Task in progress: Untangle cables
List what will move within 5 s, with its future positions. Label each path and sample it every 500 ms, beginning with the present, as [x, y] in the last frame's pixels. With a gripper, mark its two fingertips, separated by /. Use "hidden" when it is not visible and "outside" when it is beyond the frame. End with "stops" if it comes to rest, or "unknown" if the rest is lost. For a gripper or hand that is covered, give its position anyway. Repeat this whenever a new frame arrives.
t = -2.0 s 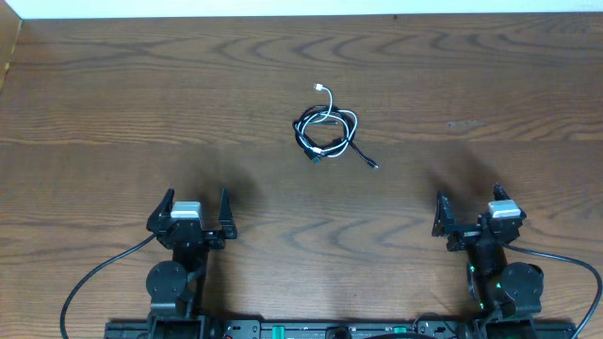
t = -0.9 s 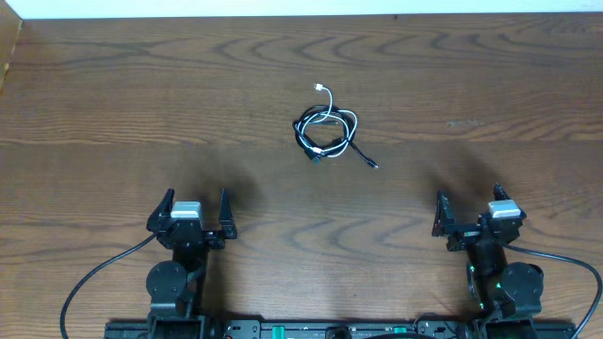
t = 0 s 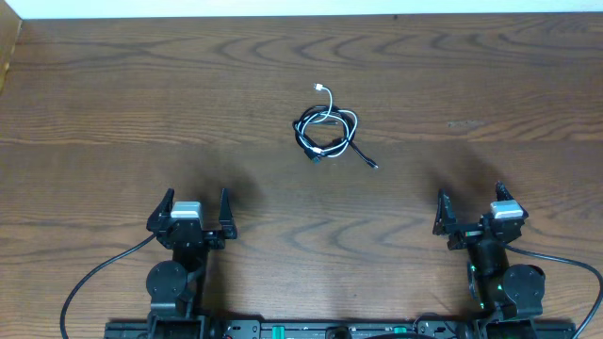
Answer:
robot's left gripper: [175, 192]/[225, 192] [175, 192]/[225, 192] [179, 190]/[227, 190] [189, 139]/[238, 142] [244, 94]/[289, 97] [271, 108]/[313, 110] [270, 120]/[297, 111] [285, 127]/[303, 119] [291, 129]/[300, 126] [297, 130]/[298, 129] [310, 113]/[311, 112]
robot's right gripper: [441, 190]/[494, 184] [440, 192]/[491, 186] [429, 195]/[479, 185] [429, 163]/[481, 152] [424, 138]/[475, 129] [415, 137]/[463, 127] [415, 138]/[459, 131] [421, 135]/[456, 130] [418, 136]/[450, 133] [418, 136]/[449, 133] [416, 125]/[444, 123]

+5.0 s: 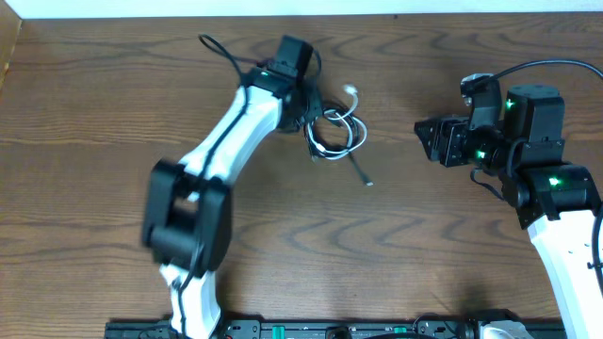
white cable: [338, 128] [338, 130] [344, 134] [354, 137] [364, 142] [374, 147] [380, 154] [374, 162] [376, 165] [375, 168] [375, 174]
black cable: [334, 135] [331, 129] [335, 132] [347, 138] [357, 143] [367, 146] [375, 152] [376, 163] [377, 166] [376, 168] [375, 171]
robot's left gripper: [310, 113]/[311, 112] [336, 95]/[338, 95] [350, 101]/[351, 101] [363, 107]/[364, 107] [371, 113]/[373, 112] [345, 96]/[346, 96] [314, 129]/[319, 128] [317, 107]/[344, 109] [342, 133]/[366, 140] [372, 140]/[380, 142] [363, 147]/[365, 148]
robot's right gripper: [416, 125]/[444, 123] [412, 105]/[427, 109] [364, 110]/[378, 117] [359, 127]/[373, 135] [366, 126]/[386, 134] [392, 148]/[406, 154] [399, 158]/[399, 158] [386, 155]/[386, 155] [384, 160]/[384, 160] [384, 161]/[384, 161] [400, 169]/[400, 169]

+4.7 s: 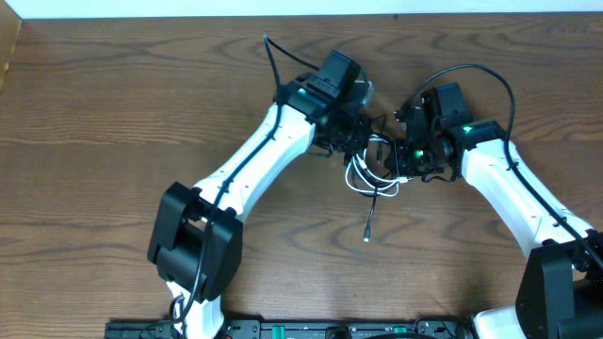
white cable: [373, 171] [377, 176] [373, 174] [362, 166] [372, 168] [367, 174] [368, 170] [379, 168] [397, 172] [423, 178] [426, 179]
black cable: [375, 169] [376, 173] [369, 171] [356, 163] [364, 166] [362, 171] [363, 169] [372, 166] [389, 165] [410, 168] [415, 171]
robot's left gripper: [362, 143]/[364, 143] [363, 154]/[365, 154] [345, 155]/[347, 155] [352, 144]/[354, 144] [368, 145]/[369, 145] [369, 153]/[370, 153] [372, 153]/[373, 153] [374, 154]/[376, 153] [347, 154]/[350, 154] [318, 147]/[323, 147] [353, 136]/[368, 138]
robot's right gripper: [390, 165]/[390, 165] [405, 173]/[405, 173] [390, 157]/[397, 158] [395, 141]/[402, 143] [386, 142]/[394, 142] [373, 140]/[383, 138] [385, 135]/[398, 137] [417, 149]/[427, 152] [454, 175]/[458, 176] [449, 164]/[452, 164] [435, 150]/[451, 156]

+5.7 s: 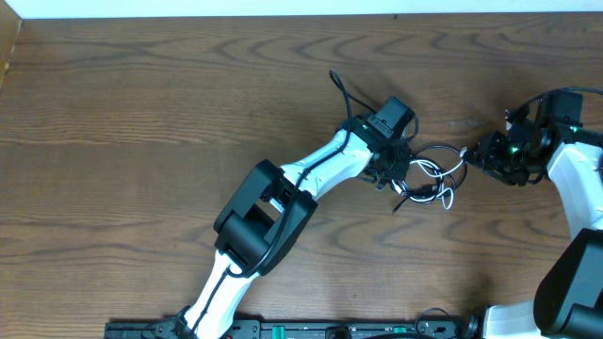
white cable: [431, 181] [432, 179] [390, 174] [373, 157] [365, 153] [366, 153] [357, 144] [364, 145] [394, 144] [383, 145] [384, 132]
black cable: [421, 175] [423, 174] [381, 164] [362, 151] [355, 149] [356, 151] [347, 143] [354, 144] [387, 141] [376, 143] [382, 135]
robot's left gripper: [392, 170]/[406, 172] [395, 170]/[398, 170] [381, 145]/[383, 146] [364, 124]/[365, 124] [372, 127]/[374, 127] [370, 125]/[372, 125] [357, 116]/[358, 115] [354, 116]/[355, 115] [280, 130]/[281, 129] [307, 122]/[325, 120] [339, 133]/[360, 133]
robot's right gripper: [465, 156]/[482, 166] [464, 156]/[482, 167] [440, 148]/[455, 156] [401, 122]/[411, 125] [371, 129]/[384, 134] [368, 132]/[383, 139] [368, 135]/[380, 136] [368, 139]/[380, 142] [433, 154]/[433, 154] [400, 145]/[400, 145] [401, 129]/[401, 129]

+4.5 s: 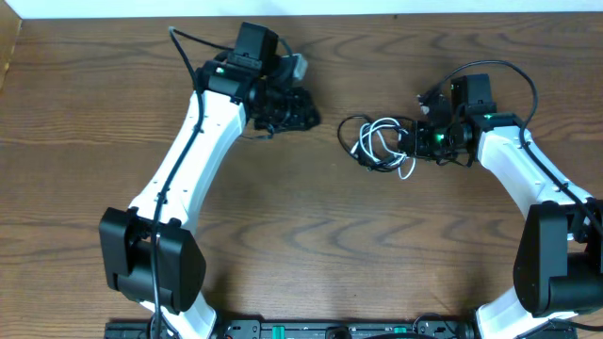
white cable: [383, 145] [384, 132] [385, 136] [389, 136] [392, 136] [386, 138] [346, 133] [349, 134] [350, 137] [346, 134] [342, 134]
black cable: [376, 143] [382, 135] [381, 137] [384, 137] [386, 137] [381, 139] [335, 132] [339, 135] [341, 137] [338, 136] [334, 138]
robot's left gripper: [307, 122]/[325, 120] [339, 133]/[360, 133] [350, 133]/[370, 131] [368, 141]/[384, 139] [381, 136]/[398, 131] [373, 141]/[375, 141] [321, 125]/[322, 125] [339, 124]/[341, 124] [346, 126]/[347, 126] stops
robot's right gripper: [400, 145]/[400, 145] [401, 129]/[401, 129] [401, 131]/[401, 131] [401, 132]/[401, 132] [401, 132]/[401, 132] [422, 145]/[422, 145] [445, 145]/[450, 147] [377, 117]/[398, 123] [350, 116]/[361, 124] [335, 111]/[343, 118] [330, 112]/[334, 116]

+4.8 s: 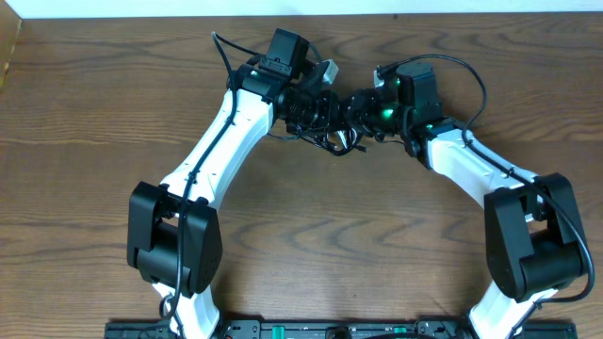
white cable: [343, 130] [340, 139] [325, 150] [311, 155] [321, 156] [331, 156] [330, 154] [332, 150] [341, 141] [348, 138] [347, 146]
black cable: [336, 133] [331, 143] [315, 153] [301, 158] [311, 158] [323, 157] [324, 154] [328, 151] [335, 145] [358, 142] [362, 142]
robot's left gripper: [345, 126]/[347, 126] [342, 130]/[344, 130] [326, 143]/[327, 142] [299, 146]/[301, 146] [324, 147]/[325, 148] [334, 149]/[335, 150] [329, 141]/[331, 141] [338, 130]/[339, 130] [347, 121]/[348, 121] [286, 127]/[287, 126] [262, 135]/[272, 133]
robot's right gripper: [331, 106]/[339, 113] [328, 119]/[330, 121] [336, 127]/[336, 127] [360, 104]/[360, 104] [348, 136]/[358, 140] [344, 153]/[351, 153] [359, 147]/[369, 149] [362, 135]/[372, 136] [345, 148]/[358, 152] [410, 160]/[423, 168] [412, 160]/[424, 165]

